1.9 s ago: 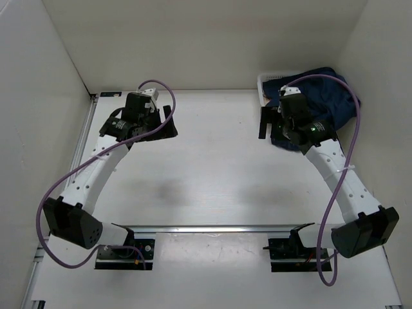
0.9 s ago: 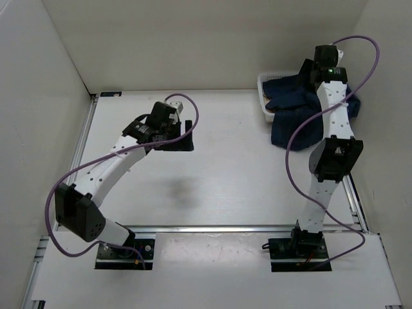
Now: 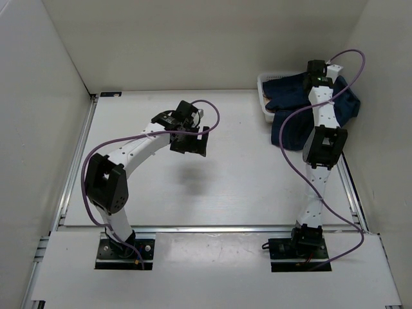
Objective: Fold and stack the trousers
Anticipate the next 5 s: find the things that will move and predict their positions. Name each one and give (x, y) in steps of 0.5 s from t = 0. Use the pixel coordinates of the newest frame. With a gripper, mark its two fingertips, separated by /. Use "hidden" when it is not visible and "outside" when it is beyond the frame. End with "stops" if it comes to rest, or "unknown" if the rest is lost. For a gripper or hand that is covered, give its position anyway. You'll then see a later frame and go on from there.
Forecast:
dark blue jeans: (311, 107) (310, 101) (267, 104) (259, 128) (259, 128) (250, 116) (233, 111) (211, 140) (207, 145) (205, 143) (215, 137)
robot's left gripper: (186, 153)/(205, 155) (179, 148)/(199, 150) (120, 135)/(140, 122) (159, 137)/(180, 131) (207, 157)/(225, 156) (220, 147)/(220, 147) (175, 101)/(175, 101) (161, 142)/(177, 137) (163, 169)/(184, 165) (178, 168)/(178, 168) (183, 131)/(185, 131)
robot's right gripper: (324, 104)/(324, 104) (321, 58)/(321, 58) (221, 102)/(237, 100) (268, 131)/(291, 134) (269, 139)/(285, 148) (266, 114)/(266, 114) (234, 56)/(234, 56) (224, 124)/(243, 126) (238, 166)/(256, 170) (231, 147)/(231, 147) (227, 67)/(242, 67)

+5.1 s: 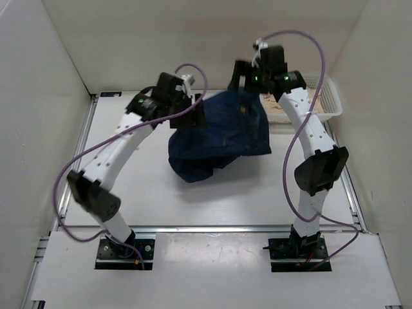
dark blue jeans: (218, 135) (216, 145) (216, 145) (207, 119) (194, 89) (202, 124) (214, 160) (213, 158) (207, 148) (220, 135) (216, 153)
robot's left gripper: (190, 126)/(208, 125) (168, 155)/(171, 155) (162, 185)/(181, 180) (173, 174)/(173, 174) (136, 70)/(138, 69) (139, 150)/(141, 150) (123, 175)/(141, 163) (120, 171)/(132, 160) (123, 147)/(123, 147) (111, 127)/(111, 127) (104, 157)/(114, 148)
robot's right gripper: (229, 87)/(249, 89) (266, 164)/(273, 168) (249, 159)/(262, 170) (252, 145)/(252, 145) (269, 64)/(269, 64) (289, 157)/(308, 170) (275, 175)/(290, 190) (279, 182)/(289, 198) (292, 158)/(292, 158) (320, 125)/(320, 125) (316, 136)/(328, 152)

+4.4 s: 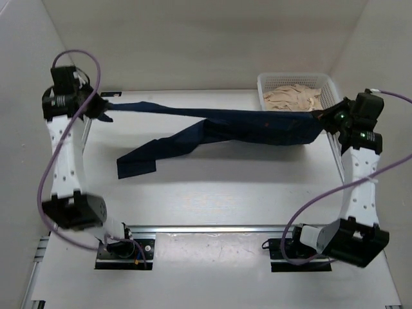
dark blue jeans: (220, 133) (216, 150) (212, 168) (211, 171) (209, 171) (209, 174) (208, 176) (207, 178) (206, 177) stops
robot's left gripper: (108, 107)/(108, 107) (107, 180)/(122, 165) (126, 140)/(143, 130) (132, 152)/(145, 146) (134, 130)/(134, 130) (115, 159)/(133, 147) (126, 137)/(136, 132) (143, 175)/(152, 172) (142, 136)/(142, 136) (93, 98)/(93, 98) (102, 140)/(111, 132)
robot's right gripper: (315, 114)/(315, 114) (316, 145)/(328, 164) (276, 137)/(286, 142) (276, 145)/(292, 156) (273, 156)/(273, 156) (276, 174)/(276, 174) (278, 172)/(278, 172) (278, 172)/(278, 172) (278, 171)/(278, 171) (275, 174)/(275, 174) (275, 172)/(276, 173)

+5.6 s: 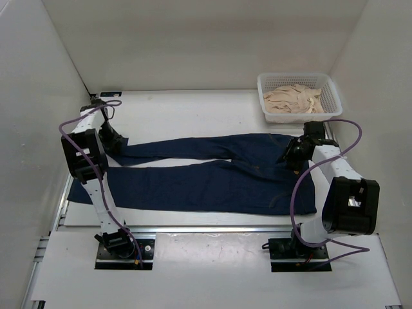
dark blue jeans: (205, 176) (203, 175) (201, 171) (200, 169) (202, 169) (203, 172) stops
robot's left gripper: (119, 153)/(119, 153) (114, 124)/(114, 124) (122, 104)/(122, 104) (126, 97)/(126, 97) (123, 88)/(123, 88) (123, 114)/(123, 114) (115, 113)/(125, 103) (119, 114)/(119, 113) (133, 143)/(148, 140) (136, 144)/(136, 144) (82, 132)/(87, 129)
robot's right gripper: (277, 162)/(285, 167) (277, 157)/(289, 166) (285, 159)/(300, 171) (291, 160)/(291, 160) (303, 157)/(303, 157) (307, 168)/(307, 168) stops

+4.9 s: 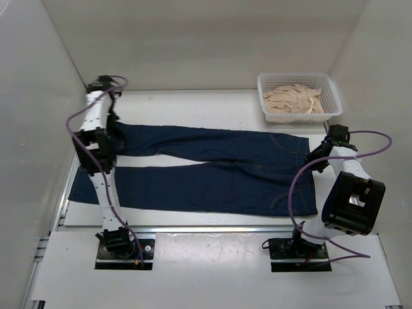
robot's left gripper: (107, 133)/(107, 133) (98, 121)/(110, 114) (143, 141)/(143, 141) (123, 150)/(135, 146) (113, 150)/(129, 146) (109, 144)/(123, 141) (95, 116)/(103, 111) (110, 138)/(127, 134) (111, 149)/(127, 148) (121, 145)/(121, 145) (110, 118)/(122, 115)

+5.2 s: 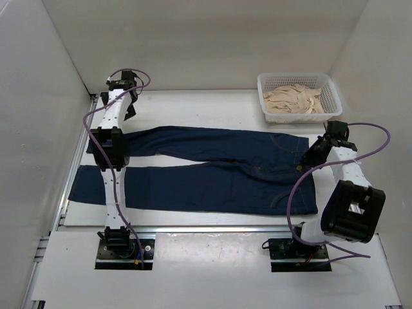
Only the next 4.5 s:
robot's left gripper: (111, 122)/(123, 119) (125, 150)/(137, 147) (106, 174)/(118, 163) (108, 153)/(114, 145) (100, 160)/(108, 147) (98, 156)/(102, 151) (99, 148)/(99, 148) (103, 118)/(104, 115) (111, 128)/(120, 119) (115, 173)/(123, 167)
robot's right gripper: (302, 160)/(305, 162) (277, 157)/(294, 165) (274, 183)/(282, 188) (270, 174)/(276, 177) (270, 170)/(276, 173) (269, 167)/(276, 170) (270, 168)/(275, 170) (269, 169)/(274, 171) (268, 169)/(273, 171) (266, 189)/(272, 192)

